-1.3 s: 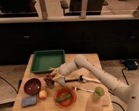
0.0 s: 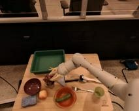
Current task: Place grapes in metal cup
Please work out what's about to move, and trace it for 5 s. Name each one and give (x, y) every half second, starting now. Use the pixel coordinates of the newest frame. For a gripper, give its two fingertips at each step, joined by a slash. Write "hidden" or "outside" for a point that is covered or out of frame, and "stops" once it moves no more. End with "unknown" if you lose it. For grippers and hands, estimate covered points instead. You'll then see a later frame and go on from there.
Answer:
bunch of red grapes: (49, 79) (51, 81) stops
robot gripper: (49, 75)/(50, 80) (48, 70)/(53, 86) stops

